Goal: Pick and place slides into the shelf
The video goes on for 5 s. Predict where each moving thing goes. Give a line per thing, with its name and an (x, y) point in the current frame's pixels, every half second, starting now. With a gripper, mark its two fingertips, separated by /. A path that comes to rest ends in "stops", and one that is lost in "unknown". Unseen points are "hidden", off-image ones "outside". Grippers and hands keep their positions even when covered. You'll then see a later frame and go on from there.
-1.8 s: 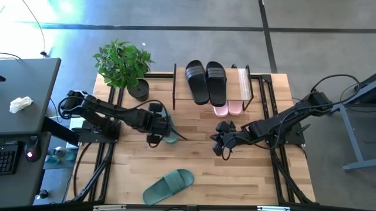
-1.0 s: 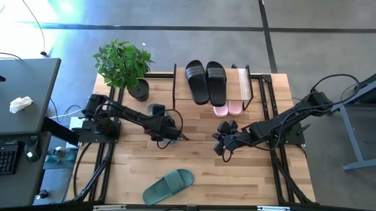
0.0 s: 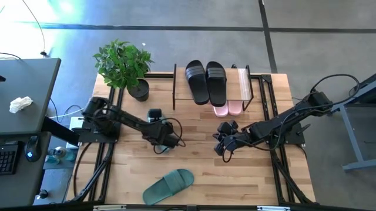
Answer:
green slide sandal: (160, 131) (170, 136) (177, 130) (182, 119) (185, 115) (185, 112) (185, 110) (181, 116) (177, 124) (177, 149) (192, 134)
robot's left gripper: (157, 121)/(157, 122) (163, 132)/(163, 132) (175, 118)/(176, 118) (181, 109)/(181, 109) (182, 103)/(182, 103) (182, 100)/(182, 100) (182, 98)/(182, 98) (183, 101)/(183, 102) (179, 104)/(180, 110) (167, 104)/(168, 114) (167, 107)/(167, 115)
robot's right gripper: (213, 136)/(213, 136) (214, 138)/(214, 138) (215, 148)/(215, 148) (207, 145)/(207, 145) (195, 138)/(196, 138) (188, 133)/(191, 133) (185, 133)/(187, 133) (187, 131)/(188, 131) (187, 133)/(187, 133) (190, 163)/(191, 163) (204, 155)/(204, 155)

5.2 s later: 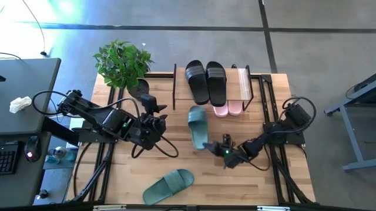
green slide sandal: (198, 128) (199, 117) (200, 107) (201, 98) stops
robot's right gripper: (203, 145)/(204, 145) (200, 126)/(201, 126) (202, 116)/(202, 117) (204, 114)/(204, 115) (203, 113)/(204, 117) (202, 119)/(204, 123) (196, 132)/(198, 132) (190, 136)/(190, 136) (203, 131)/(203, 131) (199, 129)/(199, 129) (199, 122)/(199, 122)

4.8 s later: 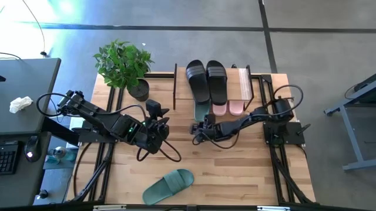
green slide sandal: (169, 186) (169, 186) (169, 186) (169, 186) (169, 186) (169, 186) (169, 186) (173, 180) (180, 167) (187, 153) (197, 126)
robot's left gripper: (169, 110)/(169, 117) (169, 110)/(169, 117) (169, 111)/(169, 118) (163, 142)/(158, 148) (163, 160)/(159, 165) (167, 175)/(162, 179) (171, 176)/(164, 181) (177, 171)/(173, 175) (181, 162)/(181, 163) (188, 145)/(187, 145) (197, 123)/(197, 123)
robot's right gripper: (198, 125)/(198, 125) (200, 118)/(200, 118) (200, 118)/(200, 118) (199, 134)/(199, 134) (219, 124)/(219, 124) (220, 124)/(220, 124) (222, 123)/(222, 123) (223, 123)/(223, 123) (223, 124)/(223, 124) (225, 129)/(225, 129) (231, 145)/(231, 145)

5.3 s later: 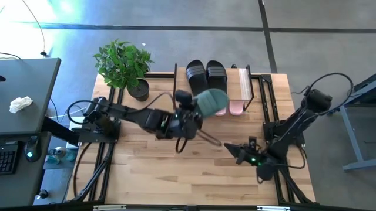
green slide sandal: (203, 108) (209, 103) (212, 100) (212, 99) (213, 98) (213, 100) (212, 100) (214, 100) (216, 99) (221, 103) (207, 132)
robot's left gripper: (197, 101)/(197, 101) (200, 92)/(200, 92) (203, 88)/(203, 88) (204, 89)/(204, 89) (205, 87)/(205, 87) (205, 89)/(205, 89) (205, 90)/(205, 90) (205, 91)/(205, 91) (207, 93)/(207, 93) (208, 98)/(208, 101) (195, 98)/(193, 104)
robot's right gripper: (225, 144)/(225, 144) (205, 138)/(205, 137) (188, 129)/(189, 128) (183, 120)/(184, 119) (183, 120)/(184, 119) (183, 118)/(184, 117) (183, 119)/(183, 118) (184, 114)/(185, 113) (188, 112)/(188, 112) (192, 115)/(192, 115) (190, 130)/(190, 130)

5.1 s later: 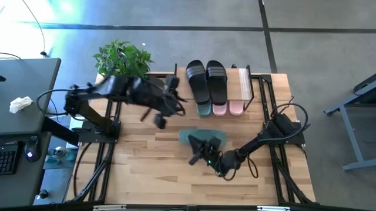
green slide sandal: (203, 138) (198, 139) (194, 140) (194, 140) (195, 140) (195, 139) (194, 133) (192, 126) (191, 134) (193, 148) (194, 147)
robot's left gripper: (189, 100)/(187, 106) (162, 118)/(159, 123) (166, 129)/(164, 133) (168, 125)/(166, 129) (170, 122)/(169, 126) (169, 122)/(168, 127) (167, 126)/(166, 131) (164, 131)/(164, 132) (159, 133)/(157, 137) (158, 142)/(154, 149) (161, 146)/(157, 152)
robot's right gripper: (189, 135)/(189, 135) (197, 162)/(197, 162) (216, 159)/(220, 158) (221, 147)/(224, 148) (217, 141)/(219, 142) (213, 135)/(215, 136) (210, 134)/(210, 134) (213, 123)/(213, 123) (213, 125)/(213, 125) (213, 144)/(213, 144) (212, 149)/(211, 149)

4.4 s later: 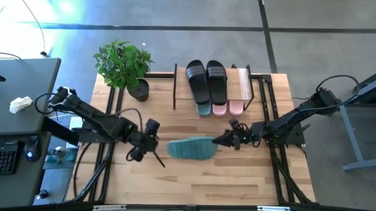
green slide sandal: (193, 148) (194, 147) (195, 147) (194, 146) (192, 144) (191, 142) (192, 138) (194, 131) (190, 127) stops
robot's left gripper: (158, 138)/(154, 146) (160, 146)/(156, 152) (165, 146)/(160, 152) (172, 143)/(166, 149) (169, 147)/(163, 153) (172, 146)/(166, 152) (174, 139)/(173, 141) (175, 134)/(174, 136) (171, 120)/(171, 122) (167, 112)/(167, 113) (168, 114)/(168, 116)
robot's right gripper: (212, 141)/(212, 141) (212, 148)/(212, 148) (213, 142)/(212, 142) (213, 144)/(213, 144) (212, 141)/(212, 141) (210, 136)/(210, 136) (210, 134)/(210, 134) (216, 134)/(216, 130) (218, 142)/(220, 141) (213, 158)/(215, 160) (213, 147)/(212, 149)

